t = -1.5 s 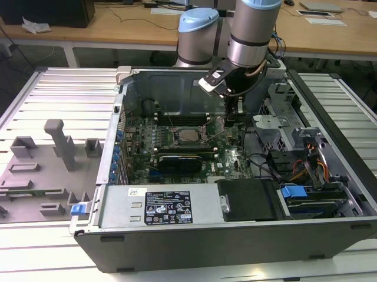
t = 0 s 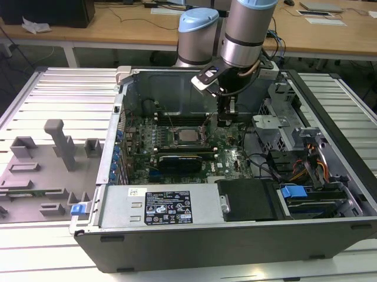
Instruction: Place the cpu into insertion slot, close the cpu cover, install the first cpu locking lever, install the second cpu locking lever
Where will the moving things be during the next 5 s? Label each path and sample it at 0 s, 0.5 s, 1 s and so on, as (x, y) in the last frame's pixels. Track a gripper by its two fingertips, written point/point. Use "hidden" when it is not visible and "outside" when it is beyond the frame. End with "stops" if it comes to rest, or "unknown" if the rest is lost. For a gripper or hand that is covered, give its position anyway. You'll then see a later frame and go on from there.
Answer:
metal CPU socket cover: (204, 127) (199, 130) (194, 133) (190, 135) stops
gripper: (220, 126)/(220, 126) (217, 126)/(217, 126) (209, 126)/(209, 126) (202, 126)/(202, 126) (201, 127)/(201, 127) (198, 128)/(198, 128) (194, 129)/(194, 129) (191, 130)/(191, 130) stops

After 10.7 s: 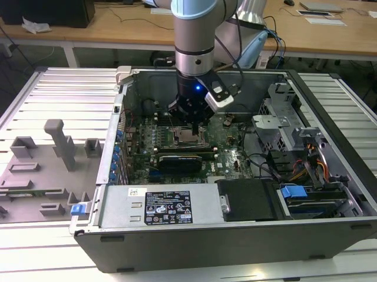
gripper: (195, 133)/(195, 133) (189, 133)/(189, 133) (183, 133)/(183, 133) (179, 134)/(178, 134) stops

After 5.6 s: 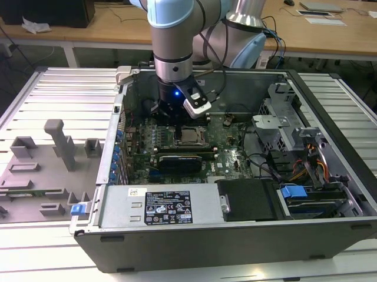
gripper: (179, 135)/(179, 135) (179, 136)/(179, 136) (179, 136)/(179, 136) (180, 136)/(180, 136) (181, 135)/(180, 135) (181, 134)/(180, 134) (184, 133)/(183, 134) (191, 134)/(190, 134) (191, 130)/(191, 130) (191, 127)/(191, 127) (192, 125)/(191, 125)

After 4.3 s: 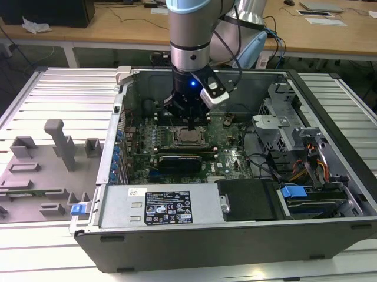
gripper: (191, 128)/(191, 128) (192, 125)/(191, 125) (190, 125)/(190, 125) (190, 125)/(190, 125) (190, 125)/(190, 125) (190, 125)/(190, 125) (190, 124)/(190, 124) (190, 124)/(189, 124) (185, 124)/(185, 124) (180, 124)/(180, 124) (176, 124)/(175, 125)

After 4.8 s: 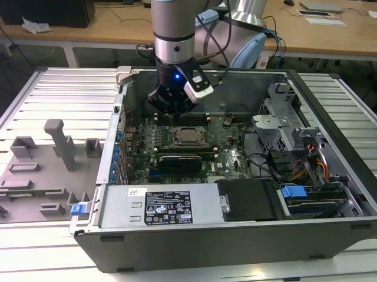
gripper: (178, 124)/(178, 124) (173, 124)/(173, 125) (172, 124)/(172, 124) (169, 124)/(169, 124) (167, 123)/(167, 123) (166, 121)/(166, 121) (164, 119)/(163, 119) (162, 115)/(162, 115) (162, 113)/(162, 113) (164, 113)/(164, 113) (169, 113)/(169, 113)

